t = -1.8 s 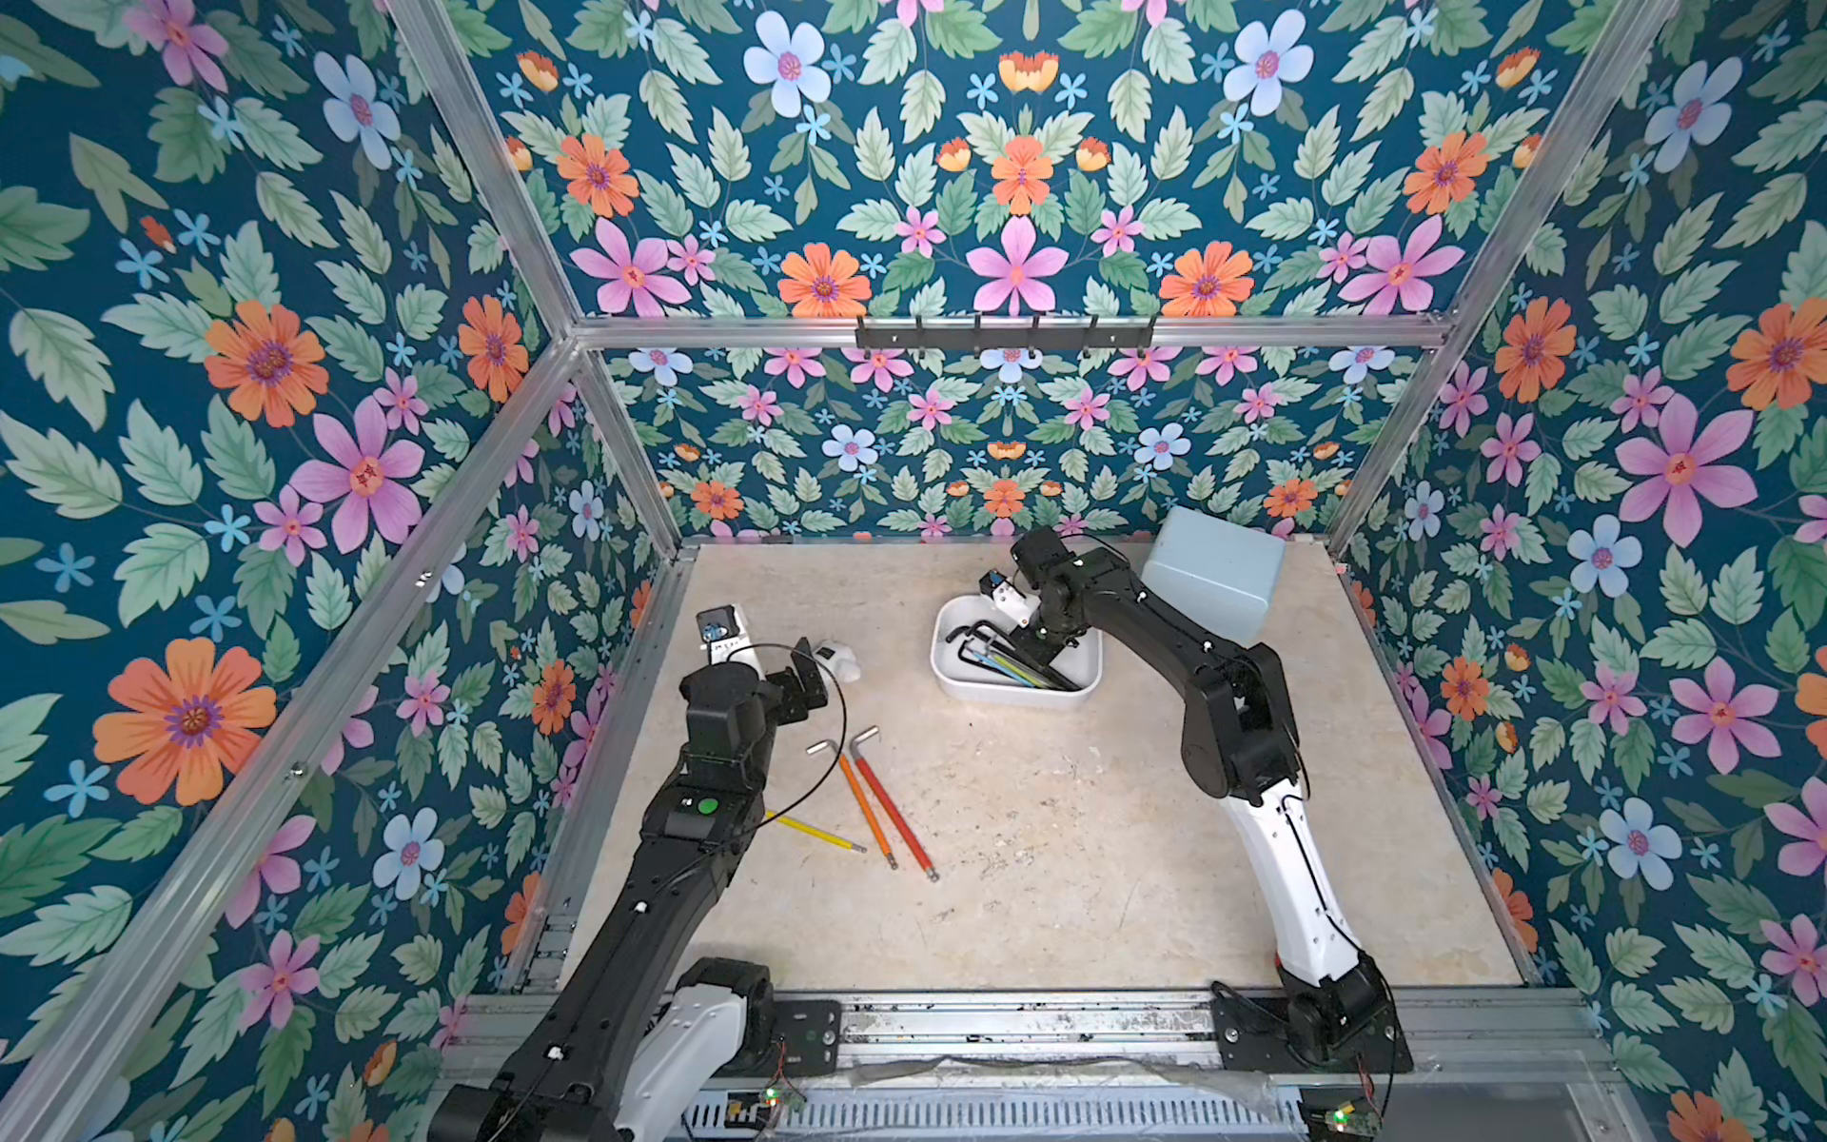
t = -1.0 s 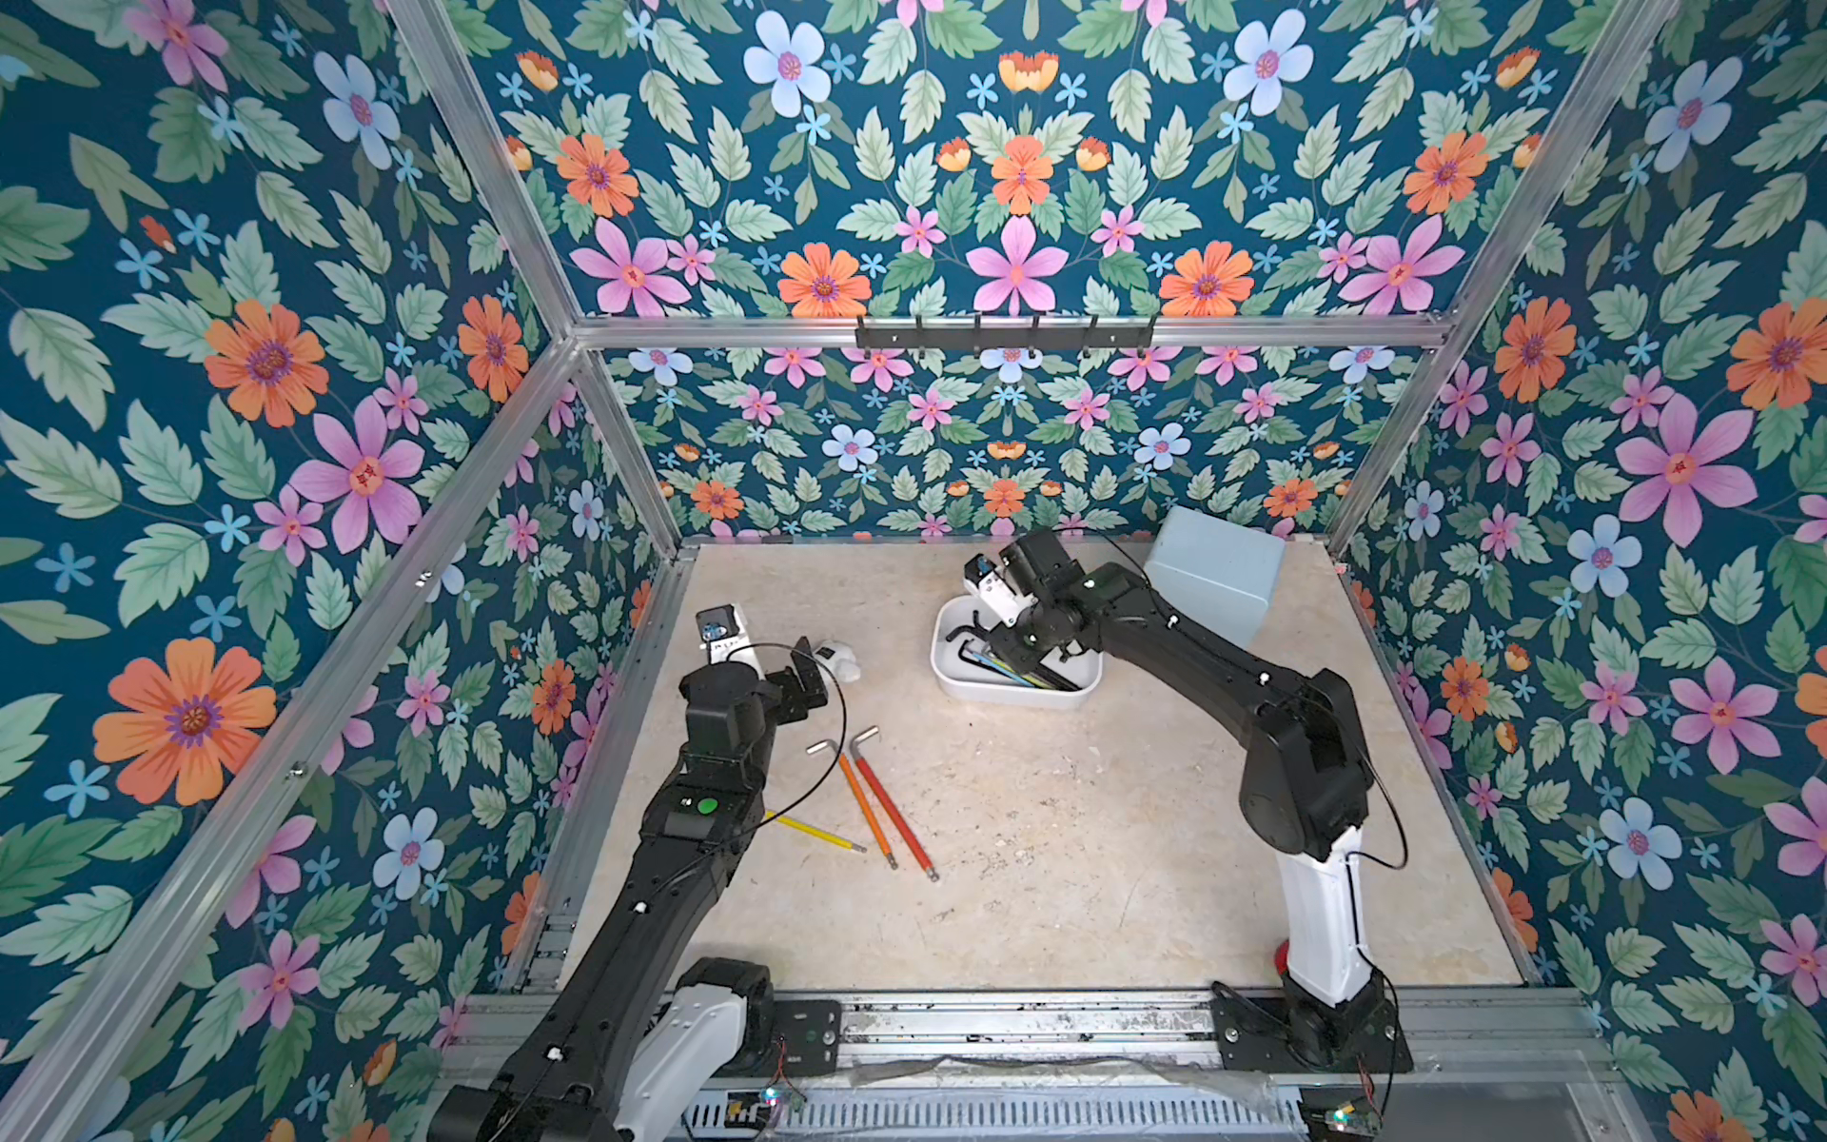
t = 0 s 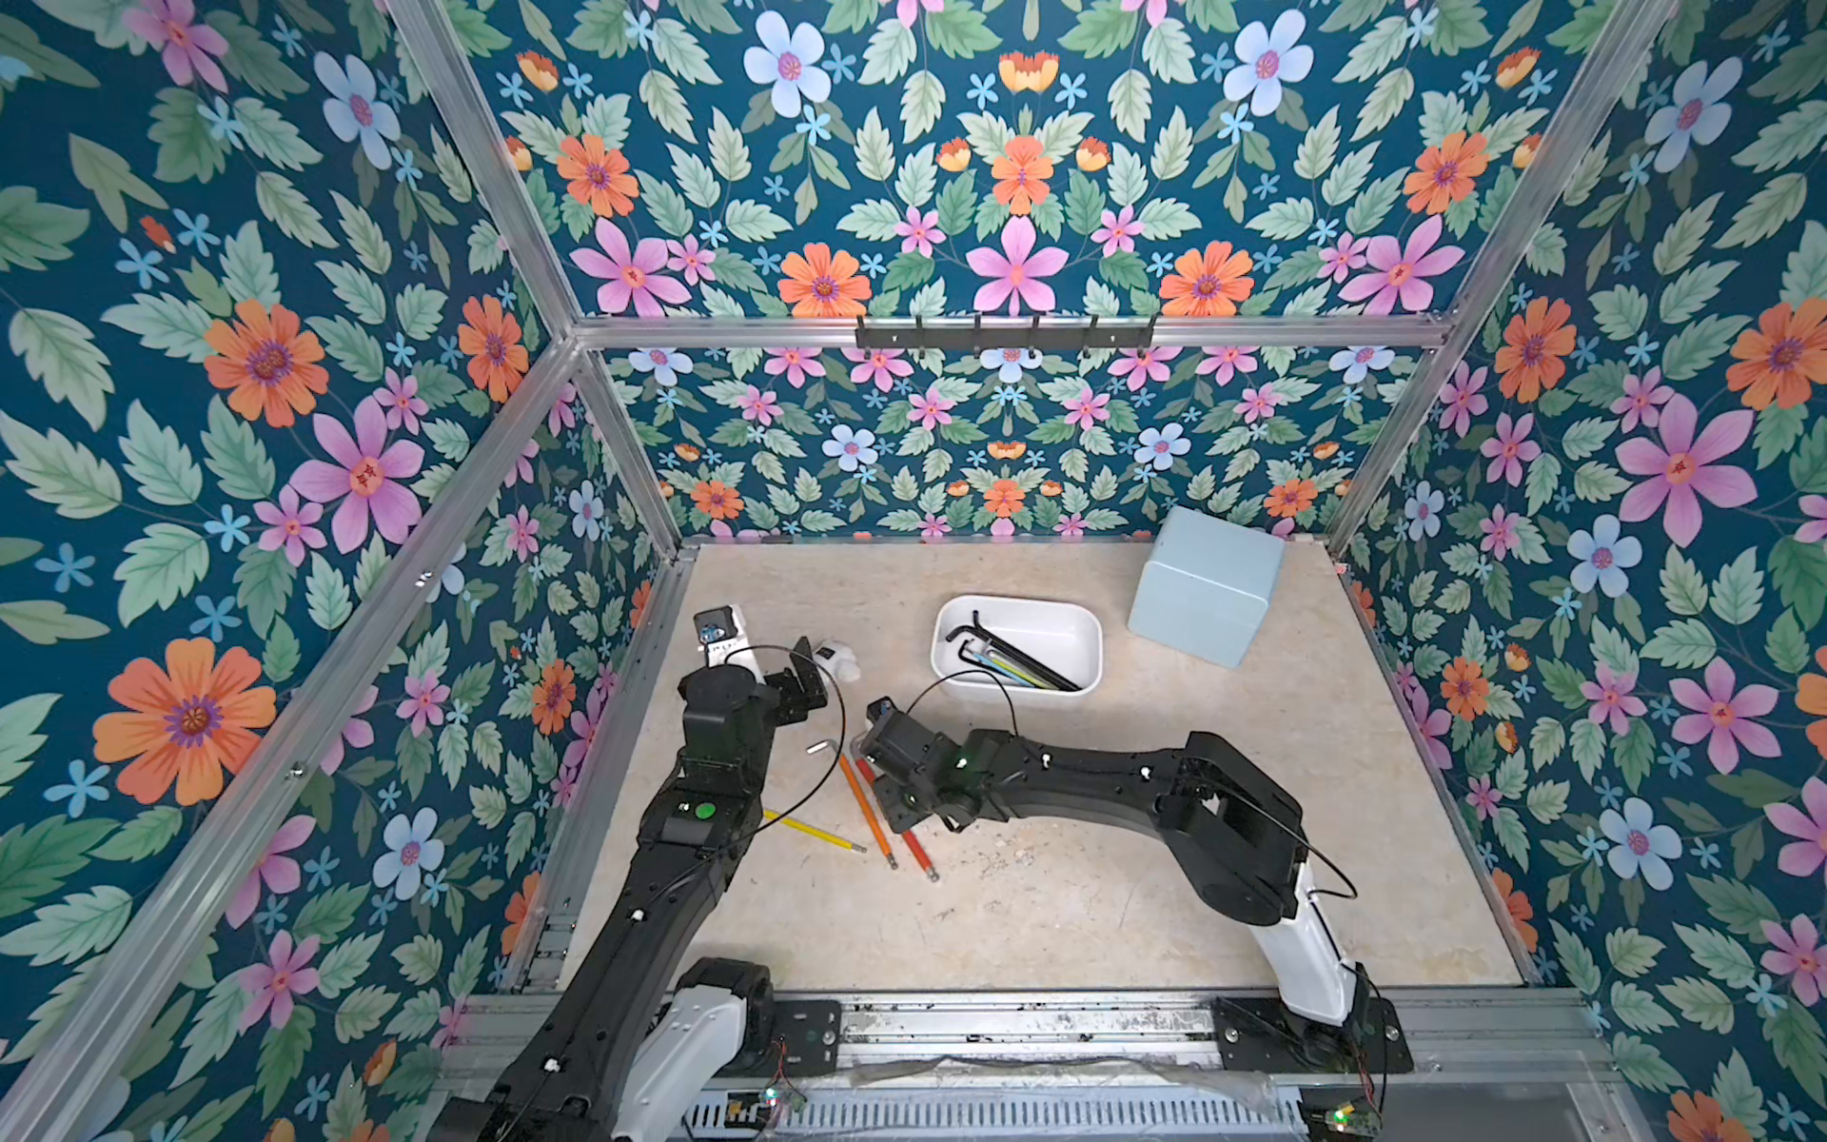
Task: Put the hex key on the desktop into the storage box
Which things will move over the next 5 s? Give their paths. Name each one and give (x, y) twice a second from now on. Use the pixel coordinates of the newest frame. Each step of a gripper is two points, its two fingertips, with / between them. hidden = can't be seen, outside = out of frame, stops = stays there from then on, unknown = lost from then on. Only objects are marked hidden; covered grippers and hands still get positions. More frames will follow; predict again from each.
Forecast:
red hex key: (894, 805) (894, 805) (894, 805) (921, 791) (994, 717) (1028, 648) (1013, 648) (1013, 662) stops
right gripper: (882, 814)/(908, 791) (880, 814)/(906, 797) (886, 812)/(901, 802) (915, 799)/(929, 791) (995, 728)/(1009, 719) (1033, 662)/(1045, 654) (1019, 657)/(1031, 648) (1016, 668)/(1028, 660) (1011, 663)/(1031, 652) (988, 681)/(1014, 667) (939, 735)/(967, 715)

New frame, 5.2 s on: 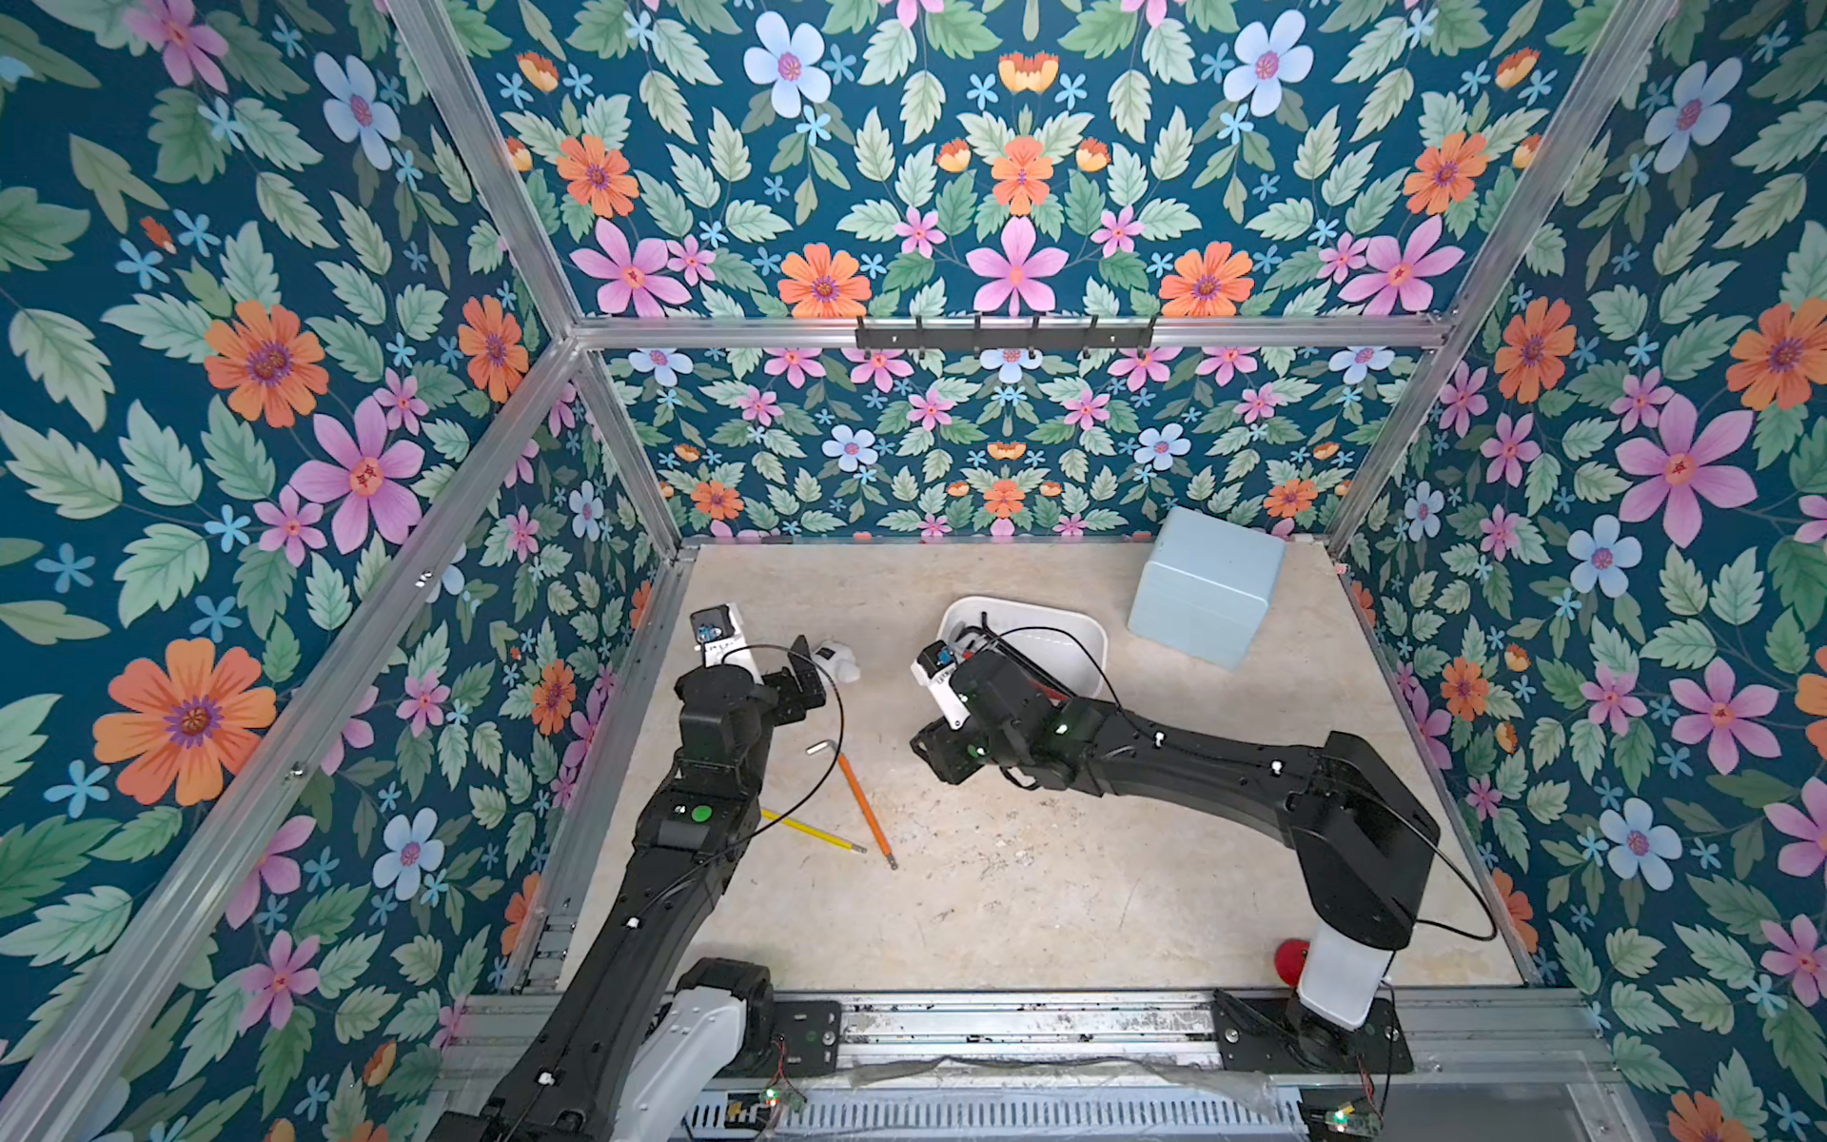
orange hex key: (862, 802) (862, 802) (862, 802) (862, 802) (908, 795) (989, 700) (1041, 632) (1030, 651) (1026, 662) stops
right gripper: (919, 757)/(948, 734) (871, 790)/(896, 773) (848, 814)/(871, 799) (853, 809)/(868, 799) (899, 803)/(913, 795) (982, 709)/(997, 700) (1037, 640)/(1051, 632) (1027, 656)/(1041, 647) (1016, 659)/(1035, 648) (952, 713)/(979, 694) (847, 818)/(870, 794)

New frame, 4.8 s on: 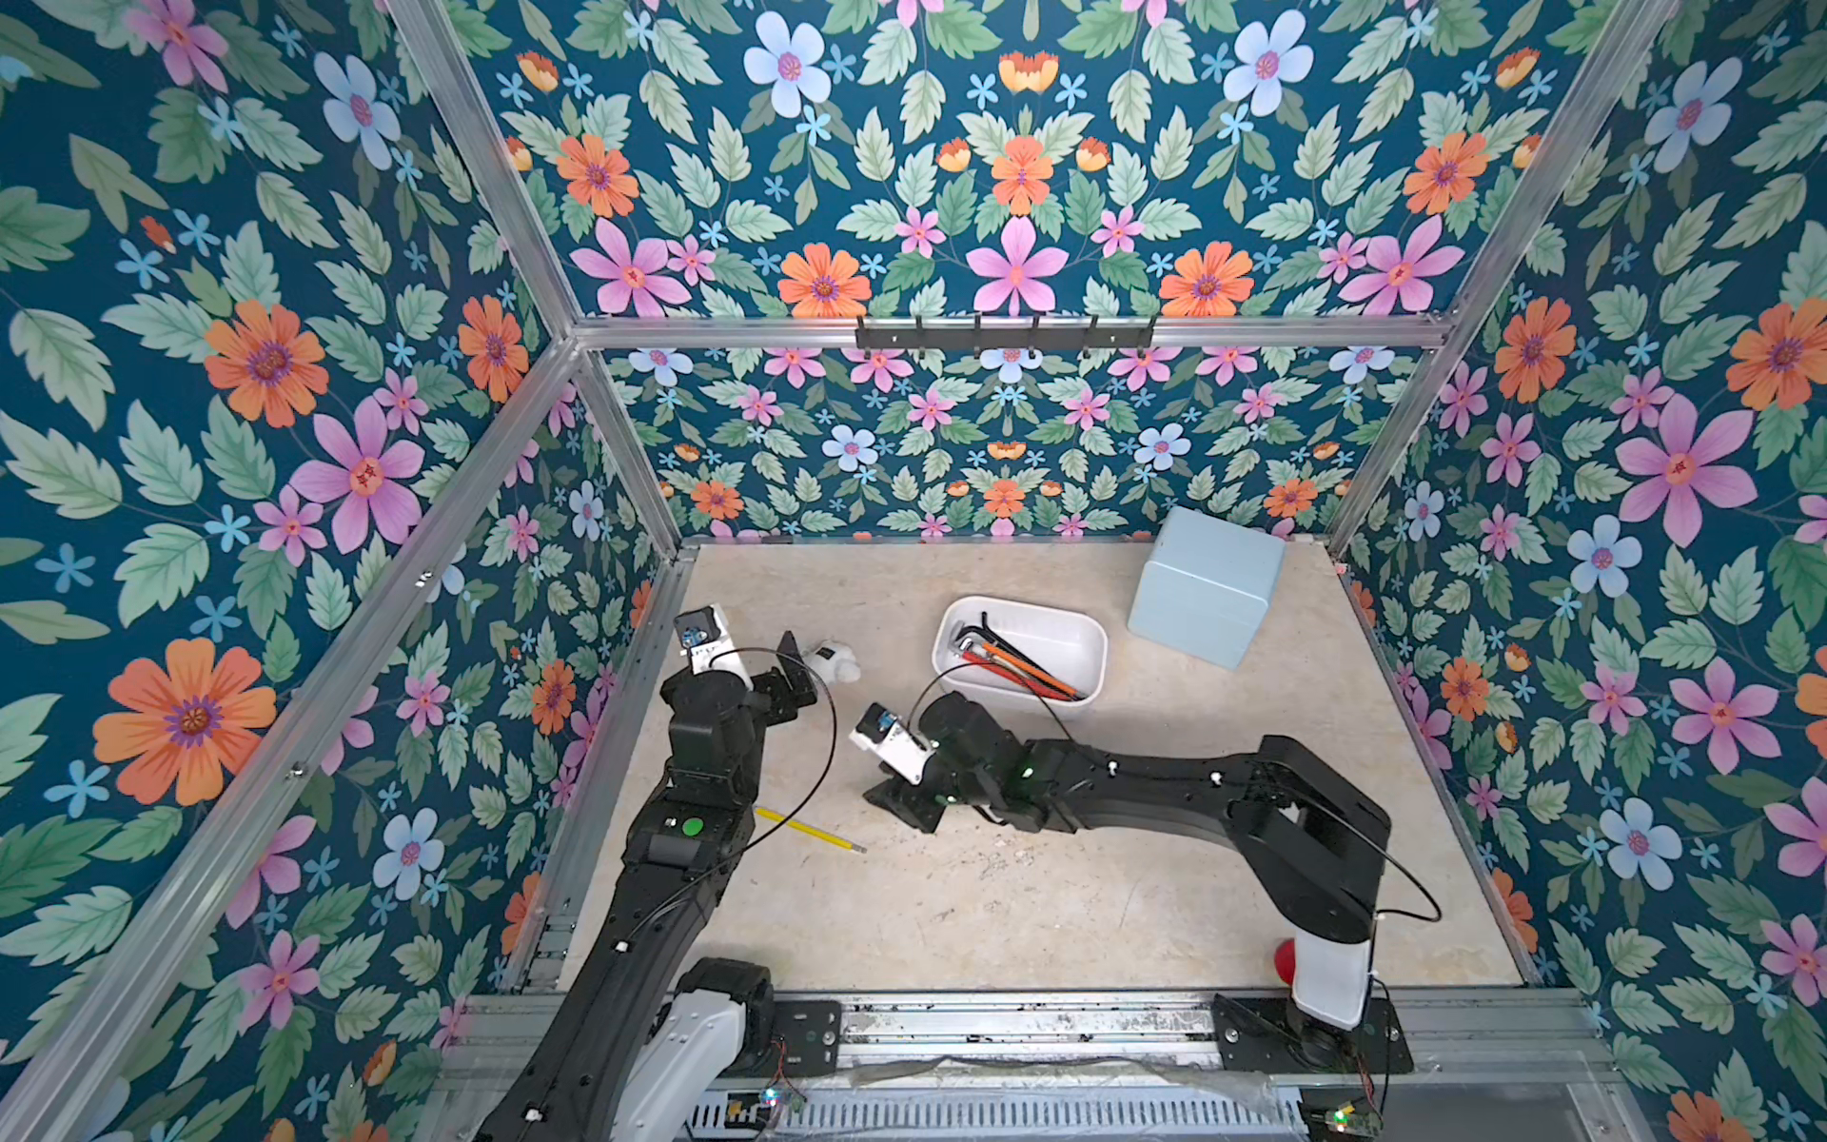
yellow hex key: (808, 828) (808, 828) (805, 828) (819, 825) (913, 814) (923, 819) (917, 819) (953, 809) (1036, 662) (1036, 637) (1031, 655)
right gripper: (868, 802)/(896, 777) (816, 842)/(831, 819) (816, 839)/(825, 828) (831, 839)/(839, 828) (928, 834)/(936, 822) (934, 838)/(945, 827) (923, 834)/(935, 823) (959, 824)/(971, 812) (1044, 686)/(1055, 677) (1038, 649)/(1049, 640) (1026, 657)/(1043, 648)

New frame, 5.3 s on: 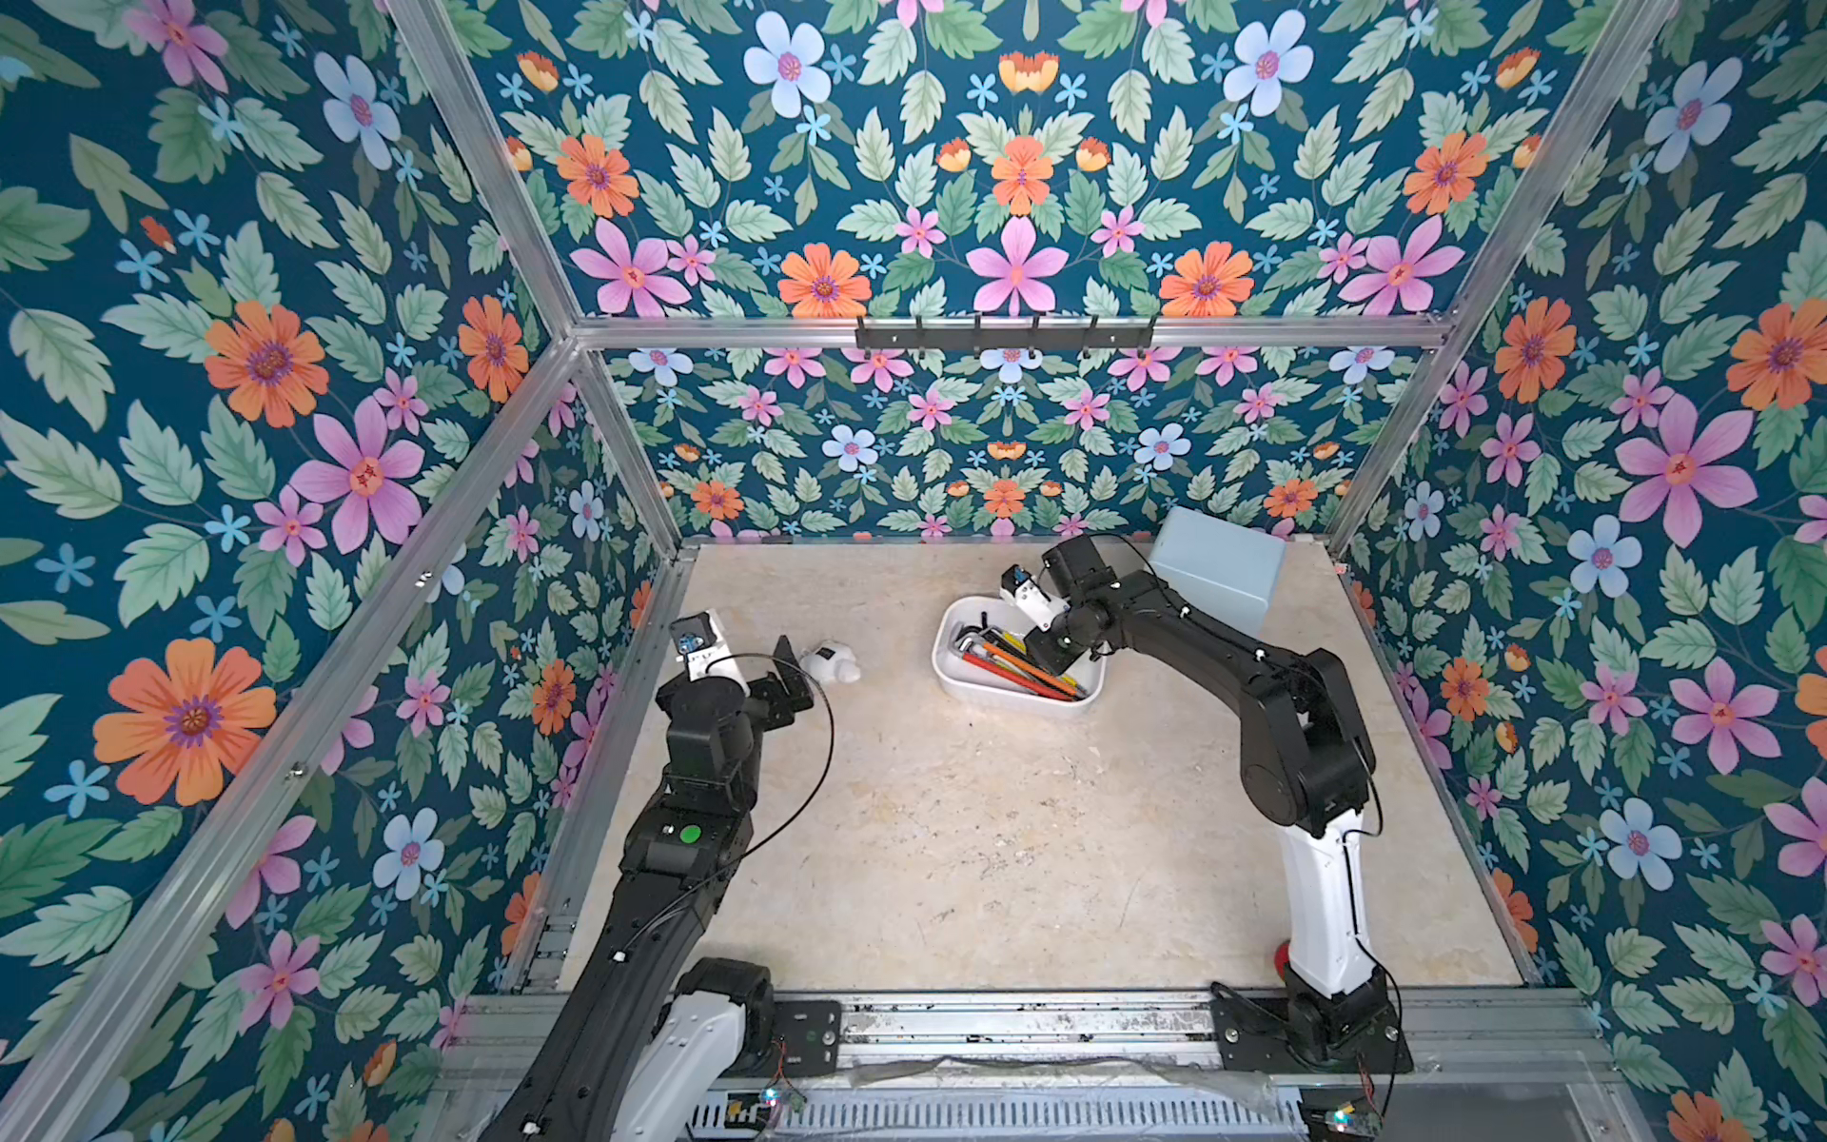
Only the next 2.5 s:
left gripper: (677, 671)/(782, 634) (685, 692)/(788, 663) (682, 705)/(779, 679) (682, 714)/(773, 690) (693, 714)/(784, 685) (701, 707)/(794, 683)
right gripper: (1022, 651)/(1048, 640) (1078, 654)/(1112, 637) (1163, 692)/(1191, 660) (1234, 727)/(1257, 680) stops

